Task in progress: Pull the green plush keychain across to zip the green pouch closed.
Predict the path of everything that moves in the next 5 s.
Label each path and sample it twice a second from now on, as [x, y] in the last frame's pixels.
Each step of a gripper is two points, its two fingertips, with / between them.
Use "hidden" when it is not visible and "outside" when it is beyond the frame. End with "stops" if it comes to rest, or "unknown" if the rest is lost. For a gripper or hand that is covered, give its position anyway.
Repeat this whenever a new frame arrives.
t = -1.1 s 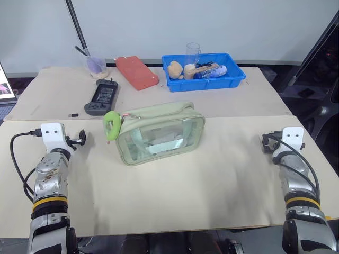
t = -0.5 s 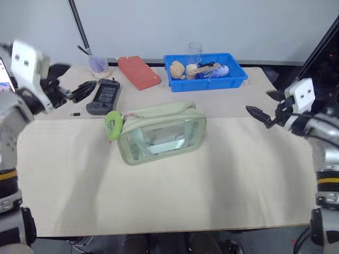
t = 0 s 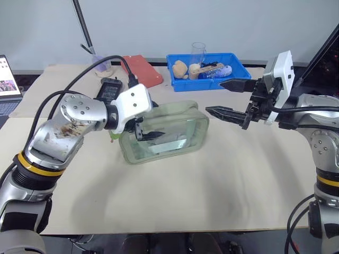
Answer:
green zippered pouch with clear window: [164, 132] [167, 131] [165, 128] [171, 130] [171, 130] [169, 130] [167, 130] stops
green plush ring keychain: [115, 125] [119, 121] [121, 110] [129, 112] [128, 111] [125, 112] [124, 111] [123, 110] [123, 111] [133, 109] [152, 106]
left gripper: [165, 133]/[158, 105] [159, 123]/[157, 117] [154, 119]/[153, 114] [160, 122]/[158, 116] [164, 134]/[165, 105] [164, 136]/[162, 104] [120, 114]/[104, 97] [123, 117]/[109, 105] [125, 117]/[118, 110] [134, 111]/[133, 109] [150, 106]/[147, 99]
right gripper: [206, 108]/[219, 84] [203, 115]/[217, 92] [206, 125]/[216, 98] [206, 129]/[215, 103] [205, 133]/[213, 110] [205, 129]/[210, 121] [204, 127]/[209, 122] stops

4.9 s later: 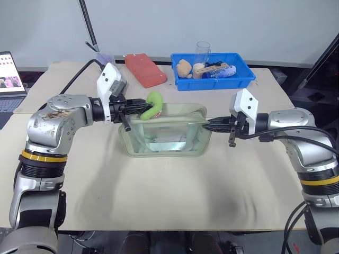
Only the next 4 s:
green plush ring keychain: [152, 106] [151, 107] [152, 107] [151, 108] [152, 108] [153, 107] [189, 100] [225, 105] [214, 124]
left gripper: [152, 106]/[151, 104] [143, 104]/[131, 82] [135, 129]/[126, 117] [134, 127]/[129, 122] [135, 128]/[129, 122] [135, 128]/[129, 122] [134, 125]/[128, 120] [132, 123]/[126, 115] [129, 124]/[124, 111]
right gripper: [202, 126]/[207, 121] [202, 125]/[207, 121] [202, 126]/[207, 121] [210, 118]/[217, 100] [147, 127]/[153, 97] [146, 117]/[150, 108] [187, 99]/[190, 96] [227, 101]/[231, 96] [219, 125]/[226, 115]

